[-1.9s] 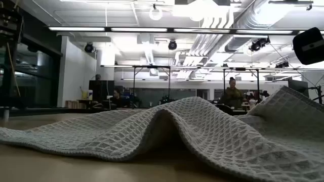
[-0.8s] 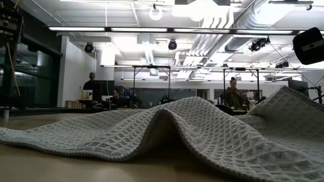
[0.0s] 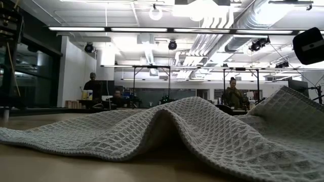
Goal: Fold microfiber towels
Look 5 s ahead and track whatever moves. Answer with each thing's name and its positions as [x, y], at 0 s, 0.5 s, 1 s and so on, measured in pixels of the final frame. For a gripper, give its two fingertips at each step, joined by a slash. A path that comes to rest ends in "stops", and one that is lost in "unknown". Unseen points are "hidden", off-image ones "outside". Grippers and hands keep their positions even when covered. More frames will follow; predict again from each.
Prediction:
robot's left gripper: outside outside outside outside outside [46, 13]/[39, 6] outside outside [56, 6]/outside [37, 16]/[21, 7] [17, 38]/outside
robot's right gripper: outside outside outside outside outside [268, 27]/[268, 27] [248, 28]/[248, 28] [238, 41]/[238, 41] [268, 19]/[268, 19] [294, 56]/[294, 56] outside

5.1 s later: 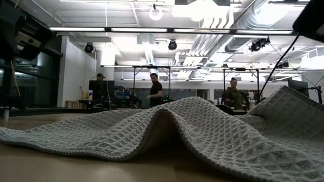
robot's left gripper: [10, 37]/outside outside [6, 59]/outside [6, 59]/outside [7, 59]/outside [7, 63]/outside [6, 65]/outside [20, 98]/[4, 99] [29, 117]/[12, 121] [31, 136]/[23, 137] [21, 138]/[20, 138]

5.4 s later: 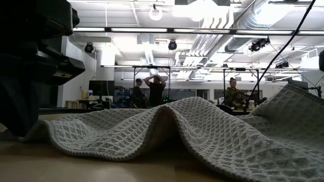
grey waffle-weave microfiber towel: [188, 128] [199, 120] [196, 105] [177, 87] [175, 84] [179, 78] [180, 73] [179, 69] [177, 68] [177, 72] [167, 74]
robot's left gripper: [27, 125]/[26, 125] [57, 94]/[57, 94] [77, 62]/[77, 62] [92, 27]/[92, 27] [105, 37]/[105, 37] [121, 25]/[121, 25] [130, 17]/[130, 17] [129, 7]/[129, 7] [123, 9]/[123, 9] [131, 15]/[131, 15] [113, 9]/[113, 9]
robot's right gripper: outside outside [256, 66]/[256, 66] [232, 46]/[232, 46] [220, 38]/[220, 38] [219, 28]/[219, 28] [225, 20]/[225, 20] [224, 17]/[224, 17] [225, 20]/[225, 20] [225, 21]/[225, 20] [223, 34]/[223, 34]

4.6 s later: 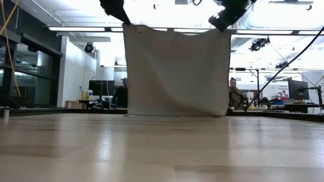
grey waffle-weave microfiber towel: [177, 73] [163, 74] [162, 77] [161, 79] [161, 81] [160, 82] [162, 94] [164, 108] [163, 122] [164, 127] [166, 133]
robot's left gripper: [129, 16]/[129, 16] [109, 12]/[109, 12] [111, 25]/[111, 25] [129, 33]/[129, 33] [132, 19]/[132, 19] [106, 32]/[106, 32] [86, 56]/[86, 56] [65, 53]/[65, 53] [37, 81]/[37, 81] outside outside
robot's right gripper: [222, 28]/[222, 28] [225, 37]/[225, 37] [226, 35]/[226, 35] [213, 33]/[213, 33] [199, 37]/[199, 37] [215, 38]/[215, 38] [231, 47]/[231, 47] [250, 53]/[250, 53] [280, 74]/[280, 74] [311, 62]/[311, 62] outside

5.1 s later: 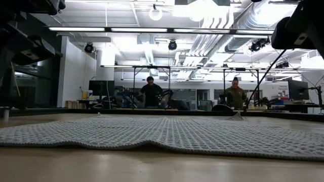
robot's left gripper: outside [37, 81]/[25, 80] [37, 97]/[27, 98] [69, 77]/[64, 78] [80, 80]/[76, 82] [78, 78]/[75, 79] [91, 85]/[88, 86] [96, 87]/[94, 86] [100, 86]/[98, 84] stops
robot's right gripper: outside [275, 70]/[270, 75] [288, 106]/[285, 106] [255, 105]/[254, 105] [241, 106]/[240, 105] [236, 84]/[237, 83] [230, 89]/[231, 88] [233, 104]/[235, 103] [232, 110]/[233, 109] [237, 110]/[238, 110] [235, 112]/[237, 113]

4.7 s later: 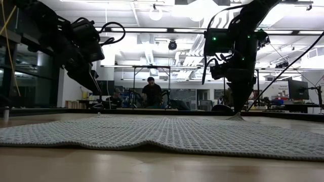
robot's left gripper: [100, 85]/[98, 84] [100, 85]/[98, 84] [100, 85]/[98, 83] [99, 85]/[98, 83] [99, 85]/[98, 83] [99, 85]/[98, 83] [100, 85]/[98, 83] [100, 85]/[98, 83] [100, 86]/[98, 85] [95, 99]/[94, 98] [103, 95]/[102, 93]
robot's right gripper: [236, 110]/[238, 110] [235, 113]/[237, 113] [235, 112]/[238, 113] [235, 113]/[236, 113] [235, 113]/[236, 113] [242, 119]/[244, 119] [235, 118]/[236, 118] [234, 118]/[234, 118] stops

